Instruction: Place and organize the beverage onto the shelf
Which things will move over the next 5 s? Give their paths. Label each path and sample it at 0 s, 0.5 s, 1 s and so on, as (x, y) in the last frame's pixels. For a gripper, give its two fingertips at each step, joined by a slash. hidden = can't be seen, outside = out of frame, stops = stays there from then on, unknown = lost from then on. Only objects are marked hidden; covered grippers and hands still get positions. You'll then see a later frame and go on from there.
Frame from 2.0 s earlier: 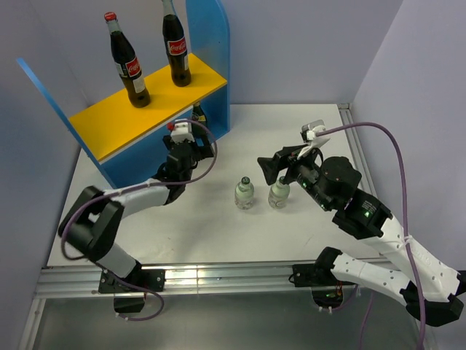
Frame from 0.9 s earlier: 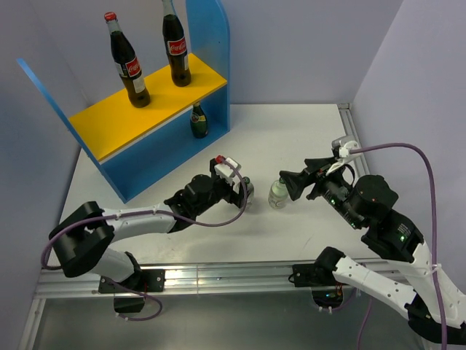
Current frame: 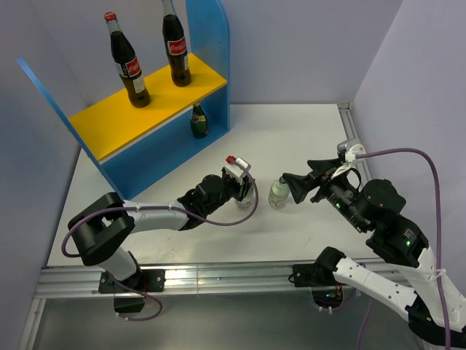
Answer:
clear glass bottle with green cap: (244, 194) (235, 196) (208, 187) (195, 175) (188, 176) (185, 176) (182, 177) (181, 178) (179, 181) (181, 183) (184, 182)
robot's left gripper: (249, 175)/(254, 179) (236, 176)/(243, 180) (207, 164)/(215, 167) (190, 147)/(199, 150) (188, 154)/(197, 158) (185, 155)/(193, 160) (182, 155)/(190, 160) (181, 156)/(189, 161) (178, 158)/(186, 163) (161, 143)/(183, 157) (141, 144)/(163, 148)
robot's right gripper: (283, 172)/(306, 160) (272, 175)/(294, 163) (237, 199)/(249, 178) (199, 194)/(212, 172) (178, 194)/(189, 173) (173, 195)/(183, 175) (171, 197)/(182, 175) (170, 198)/(180, 178) (168, 199)/(177, 179) (175, 203)/(184, 184) (180, 202)/(190, 183)

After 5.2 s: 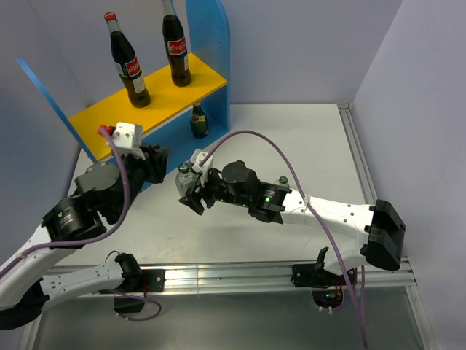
clear glass bottle with green cap: (186, 181) (189, 178) (192, 173) (191, 167) (187, 160) (179, 151) (175, 148) (175, 144) stops
robot's left gripper: (160, 147)/(169, 148) (187, 153)/(188, 154) (196, 155)/(197, 156) (142, 142)/(164, 140) (118, 153)/(146, 149) (118, 155)/(146, 152) (113, 154)/(145, 150) (114, 153)/(145, 150) (112, 154)/(143, 151) (108, 154)/(139, 151) (104, 152)/(135, 149)
robot's right gripper: (180, 198)/(191, 179) (182, 195)/(192, 176) (182, 191)/(193, 172) (184, 171)/(198, 156) (179, 172)/(193, 160) (171, 158)/(185, 148) (170, 157)/(183, 146) (170, 154)/(182, 142) (167, 161)/(175, 147) stops

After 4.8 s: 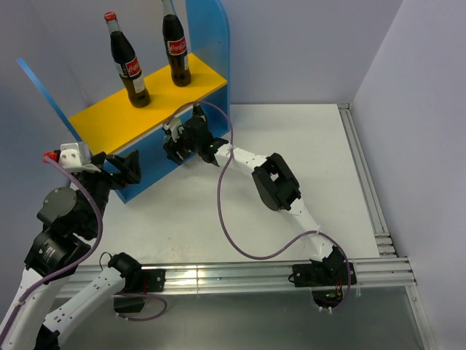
robot's right gripper: (167, 157)/(175, 144) (167, 159)/(175, 145) (164, 156)/(173, 141) (165, 155)/(175, 140) (167, 155)/(176, 142) (168, 151)/(179, 139) (167, 148)/(177, 136) (166, 147)/(178, 134) (168, 148)/(181, 135) (171, 149)/(182, 139) (173, 146)/(185, 137)

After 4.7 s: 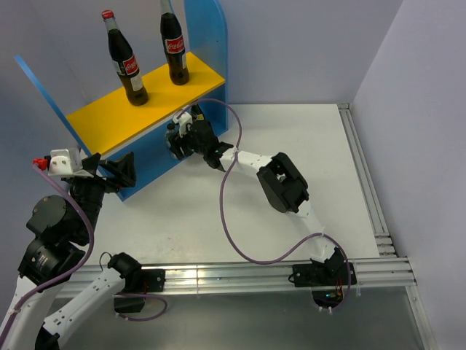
robot's left gripper: (100, 153)/(132, 151) (100, 153)/(132, 151) (101, 154)/(133, 152) (106, 154)/(138, 152) (137, 154)/(166, 155) (175, 152)/(199, 156) (191, 153)/(216, 158) (202, 156)/(227, 163) (234, 157)/(257, 166) (269, 168)/(290, 184) (276, 174)/(293, 188)
robot's right gripper: (171, 148)/(182, 138) (173, 144)/(185, 135) (169, 145)/(184, 133) (176, 147)/(193, 133) (207, 124)/(232, 117) (273, 143)/(302, 143) (286, 160)/(315, 161) (283, 177)/(311, 176) (300, 174)/(328, 176) (312, 177)/(341, 179) (311, 179)/(341, 180)

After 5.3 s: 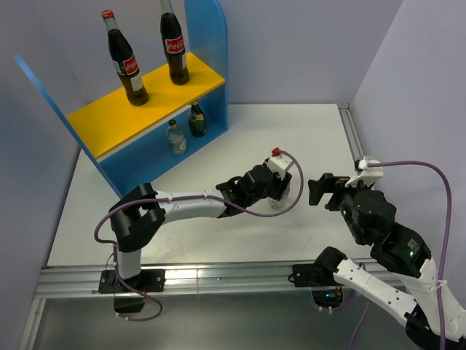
clear glass bottle with green cap: (279, 193) (264, 189) (229, 180) (204, 178) (179, 176) (172, 177) (171, 179) (171, 179) (170, 180) (171, 183) (174, 186)
robot's left gripper: (279, 176)/(289, 184) (269, 178)/(275, 182) (228, 162)/(236, 165) (191, 156)/(200, 159) (171, 160)/(180, 163) (164, 159)/(173, 163) (163, 161)/(172, 164) (163, 160)/(172, 164) (162, 160)/(171, 163) (150, 151)/(172, 157) (151, 152)/(159, 153)
robot's right gripper: (310, 180)/(339, 180) (301, 181)/(329, 180) (249, 190)/(267, 175) (199, 196)/(212, 174) (167, 194)/(177, 172) (165, 197)/(175, 174) (165, 198)/(175, 174) (161, 197)/(171, 174) (160, 195)/(168, 175) (164, 202)/(171, 181) (169, 205)/(177, 185)

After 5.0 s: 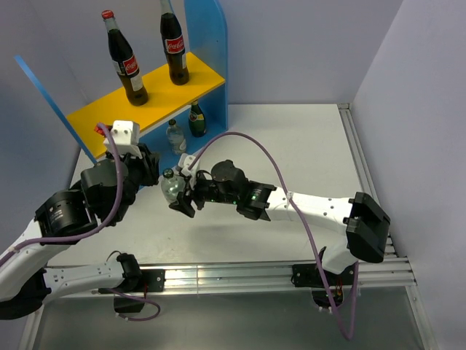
clear glass bottle with green cap: (173, 187) (176, 184) (177, 186) (175, 181) (165, 172) (154, 165) (152, 159) (146, 155) stops
robot's left gripper: (151, 152)/(159, 153) (169, 163)/(170, 163) (180, 165)/(180, 165) (132, 162)/(155, 158) (97, 167)/(127, 153) (97, 165)/(128, 153) (97, 164)/(127, 152) (101, 163)/(131, 153) (102, 161)/(131, 154) (97, 164)/(127, 157) (97, 165)/(128, 158)
robot's right gripper: (169, 205)/(177, 185) (171, 201)/(179, 181) (170, 201)/(179, 181) (167, 194)/(177, 177) (160, 189)/(172, 175) (146, 172)/(157, 158) (147, 174)/(157, 161) (140, 170)/(149, 156) (141, 172)/(149, 158) (136, 169)/(146, 151) (139, 170)/(151, 151)

